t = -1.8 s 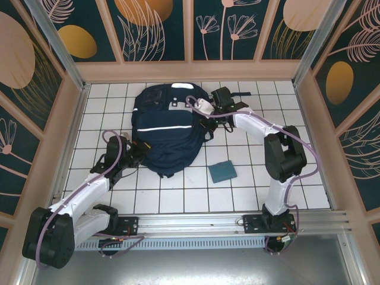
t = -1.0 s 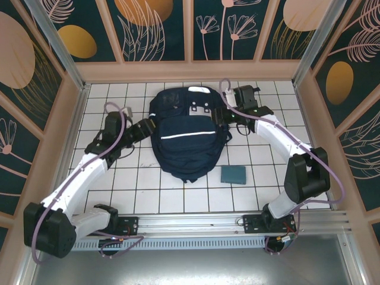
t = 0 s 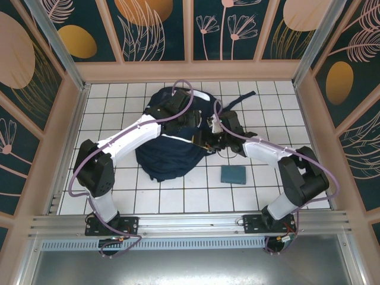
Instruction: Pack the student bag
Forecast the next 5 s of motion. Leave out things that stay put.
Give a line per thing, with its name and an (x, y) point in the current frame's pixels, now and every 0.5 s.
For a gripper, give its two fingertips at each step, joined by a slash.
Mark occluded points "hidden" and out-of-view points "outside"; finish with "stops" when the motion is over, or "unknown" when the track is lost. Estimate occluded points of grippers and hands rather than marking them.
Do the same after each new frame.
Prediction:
left gripper: (199, 121)/(198, 125) (208, 135)/(201, 138) (208, 135)/(203, 137) (205, 134)/(203, 135) (195, 125)/(194, 127) (193, 125)/(192, 128) (194, 124)/(193, 126) (195, 123)/(194, 125) (198, 122)/(196, 124) (197, 115)/(196, 119) (187, 119)/(187, 126)
right gripper: (193, 140)/(195, 144) (220, 131)/(223, 136) (220, 133)/(222, 139) (218, 136)/(220, 141) (203, 129)/(198, 138) (198, 125)/(194, 137) (196, 131)/(193, 140) (195, 136)/(193, 142) (193, 144)/(191, 148) (197, 143)/(198, 149) (204, 132)/(207, 139)

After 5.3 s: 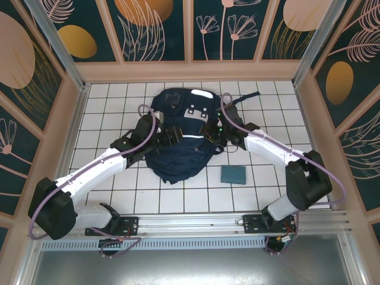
navy blue backpack: (182, 134) (177, 131) (174, 130) (173, 130) (175, 130) (181, 130) (187, 127) stops
teal wallet: (233, 175) (233, 175) (233, 175) (233, 175) (233, 175) (233, 175) (233, 175) (233, 175) (233, 175) (233, 169) (254, 162)
left gripper: (181, 134)/(180, 141) (185, 148)/(181, 154) (185, 150)/(182, 156) (185, 151)/(183, 155) (181, 153)/(180, 155) (168, 152)/(167, 155) (156, 147)/(154, 151) (168, 135)/(166, 143) (184, 125)/(182, 133) (185, 124)/(183, 131) (183, 127)/(182, 134)
right gripper: (202, 131)/(205, 136) (191, 135)/(194, 139) (188, 135)/(190, 138) (187, 134)/(188, 137) (190, 134)/(192, 137) (202, 128)/(204, 131) (212, 121)/(214, 124) (220, 120)/(223, 126) (225, 153)/(236, 158) (218, 159)/(237, 167) (239, 143)/(258, 156)

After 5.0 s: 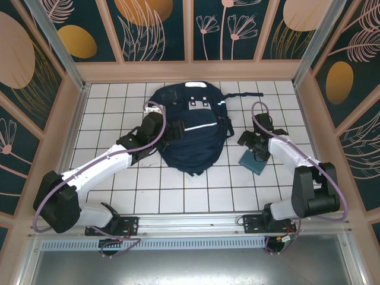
teal wallet: (254, 162) (247, 167) (245, 168) (241, 168) (236, 169) (230, 171) (228, 171) (224, 154) (202, 124) (197, 114) (198, 114)
left gripper: (183, 127)/(182, 134) (183, 129)/(181, 136) (184, 130)/(182, 137) (185, 131)/(183, 138) (186, 132)/(184, 139) (186, 132)/(184, 139) (185, 133)/(184, 140) (184, 127)/(181, 134) (180, 114)/(178, 123) (186, 115)/(182, 123) (192, 113)/(187, 121)
right gripper: (239, 143)/(258, 156) (237, 154)/(258, 167) (229, 159)/(254, 168) (224, 158)/(250, 167) (224, 159)/(249, 169) (218, 164)/(245, 171) (218, 166)/(237, 172) (217, 149)/(226, 152) (195, 118)/(199, 122) (198, 110)/(206, 116) (200, 113)/(208, 120)

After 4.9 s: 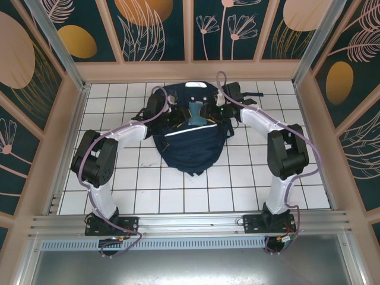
teal wallet: (198, 113) (198, 114) (198, 113) (198, 112) (199, 104) (214, 104) (236, 115) (241, 121) (239, 123) (219, 131) (205, 130)
left gripper: (191, 113)/(186, 121) (194, 113)/(191, 118) (193, 114)/(192, 118) (192, 113)/(191, 116) (191, 107)/(189, 111) (191, 111)/(187, 119) (205, 129)/(200, 137) (211, 139)/(203, 146) (204, 137)/(200, 140) (200, 133)/(197, 135) (196, 129)/(194, 131)
right gripper: (200, 113)/(208, 120) (199, 115)/(207, 122) (201, 116)/(208, 122) (202, 109)/(213, 119) (197, 106)/(204, 116) (214, 109)/(217, 114) (236, 121)/(238, 123) (241, 126)/(243, 129) (239, 128)/(241, 130) (219, 136)/(221, 138) (207, 134)/(209, 137)

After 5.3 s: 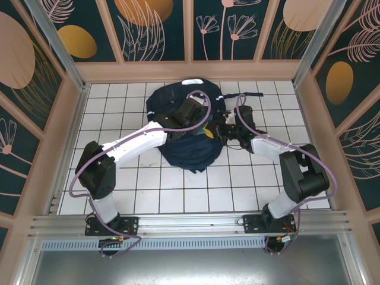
navy blue backpack: (187, 123) (178, 119) (185, 124) (190, 128) (194, 130) (194, 129) (193, 128) (192, 126) stops
teal wallet: (202, 125) (189, 123) (198, 126) (205, 130) hidden hidden hidden hidden hidden hidden hidden
left gripper: (194, 128)/(191, 130) (188, 126)/(185, 128) (194, 111)/(190, 121) (189, 114)/(185, 124) (190, 119)/(185, 127) (189, 123)/(184, 132) (184, 128)/(180, 136) (180, 133)/(176, 141) stops
right gripper: (204, 128)/(205, 131) (194, 125)/(195, 129) (199, 126)/(202, 134) (207, 132)/(211, 140) (221, 136)/(222, 142) (224, 135)/(224, 141) (220, 131)/(222, 138) (215, 128)/(220, 136) (209, 122)/(215, 132) (202, 131)/(207, 138) (188, 142)/(193, 149)

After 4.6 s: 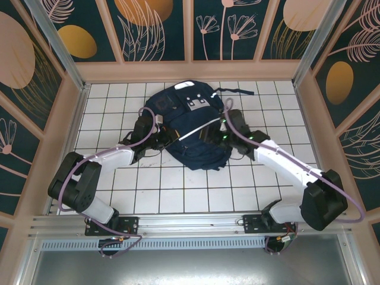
navy blue backpack: (192, 124) (192, 124) (192, 124) (191, 125) (192, 124) (191, 124) (187, 124) (176, 128) (173, 130) stops
left gripper: (179, 136)/(178, 139) (179, 135)/(177, 138) (178, 135)/(176, 138) (178, 134)/(176, 137) (179, 134)/(177, 137) (177, 134)/(175, 137) (170, 132)/(168, 135) (155, 128)/(152, 136) (151, 134)/(147, 144) (150, 143)/(144, 152) (151, 144)/(149, 148)
right gripper: (201, 134)/(205, 140) (185, 144)/(190, 151) (181, 148)/(185, 154) (179, 149)/(184, 155) (184, 153)/(187, 156) (202, 148)/(204, 150) (213, 137)/(216, 138) (194, 142)/(198, 148) (186, 145)/(191, 152) (185, 146)/(190, 153) (199, 144)/(202, 147)

